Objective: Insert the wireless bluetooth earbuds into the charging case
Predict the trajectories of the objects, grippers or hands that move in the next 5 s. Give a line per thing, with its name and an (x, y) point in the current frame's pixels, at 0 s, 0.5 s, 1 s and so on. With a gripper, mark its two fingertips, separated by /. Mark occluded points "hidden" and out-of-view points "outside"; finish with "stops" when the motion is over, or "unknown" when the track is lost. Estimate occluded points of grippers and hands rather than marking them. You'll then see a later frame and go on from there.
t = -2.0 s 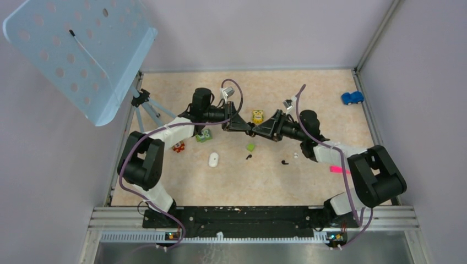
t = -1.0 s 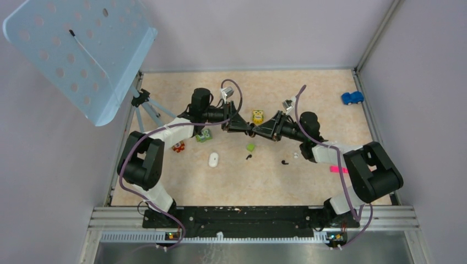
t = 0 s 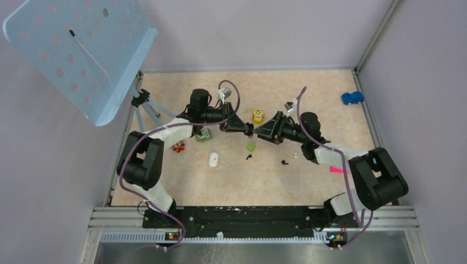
black charging case: (250, 130) (246, 130) (244, 130) (244, 130) (245, 129) (246, 129) (248, 126) (249, 122) (243, 125) (239, 128) (239, 129)
black earbud: (285, 162) (285, 162) (285, 162) (285, 162) (279, 154) (271, 144) (261, 128) (268, 139) hidden hidden (289, 132)
robot's left gripper: (247, 129)/(248, 128) (242, 130)/(244, 129) (243, 130)/(244, 129) (243, 130)/(244, 129) (243, 129)/(244, 128) (244, 129)/(245, 128) (246, 125)/(246, 124) (246, 122)/(247, 120) (239, 125)/(240, 123) (237, 127)/(239, 126) (237, 128)/(238, 127)
robot's right gripper: (254, 130)/(258, 134) (274, 152)/(282, 152) (280, 162)/(287, 161) (279, 161)/(284, 160) (280, 160)/(283, 160) (270, 141)/(272, 142) (257, 114)/(257, 115) (254, 115)/(255, 116) (269, 127)/(274, 129) (287, 127)/(295, 128) (288, 130)/(294, 131)

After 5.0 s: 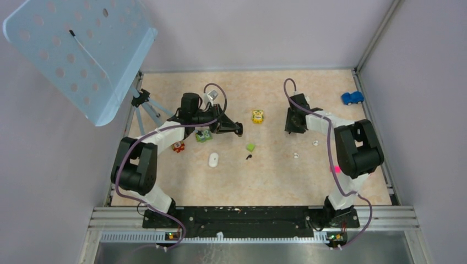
black earbud: (289, 132) (289, 132) (289, 132) (289, 132) (289, 132) (290, 133) (284, 133) (257, 125) (247, 123) stops
robot's right gripper: (288, 130)/(294, 131) (289, 127)/(291, 128) (286, 127)/(290, 128) (286, 128)/(291, 128) (287, 129)/(292, 130) (289, 130)/(290, 131) (285, 127)/(285, 127) (254, 120)/(255, 120) (246, 119)/(247, 119) stops

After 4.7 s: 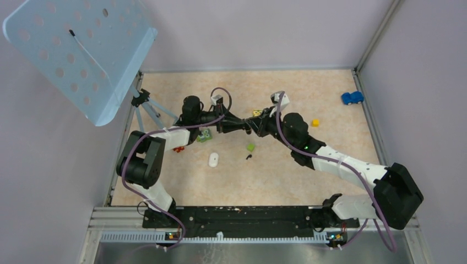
robot's right gripper: (247, 119)/(248, 119) (247, 118)/(247, 118) (246, 120)/(246, 120) (246, 122)/(246, 122) (246, 126)/(246, 125) (247, 127)/(248, 126) (245, 130)/(248, 129) (243, 132)/(251, 129) (247, 130)/(259, 126) stops

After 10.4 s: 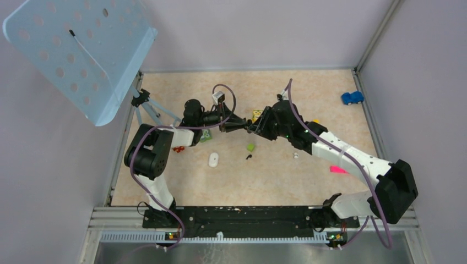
black charging case: (249, 126) (249, 127) (248, 129) (248, 131) stops
black earbud: (249, 125) (249, 125) (248, 128) (248, 129) hidden hidden hidden (249, 134) stops
robot's left gripper: (246, 124)/(246, 122) (246, 125)/(246, 123) (246, 127)/(246, 125) (245, 130)/(246, 127) stops
robot's right gripper: (249, 128)/(254, 130) (251, 129)/(253, 130) (250, 130)/(253, 131) (248, 133)/(250, 133) (246, 135)/(248, 134) (243, 139)/(246, 135) (242, 139)/(250, 130) (250, 141)/(256, 139) (247, 144)/(253, 143) (245, 143)/(250, 142) (244, 140)/(250, 139)

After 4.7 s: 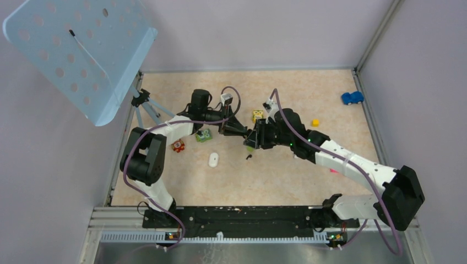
robot's right gripper: (244, 142)/(250, 141) (245, 140)/(251, 139) (246, 137)/(252, 136) (247, 136)/(256, 134) (250, 134)/(255, 133) (250, 135)/(254, 134) (251, 136)/(253, 135) (251, 135)/(252, 134) (250, 136)/(251, 134) (252, 138)/(252, 138) (256, 137)/(259, 134)

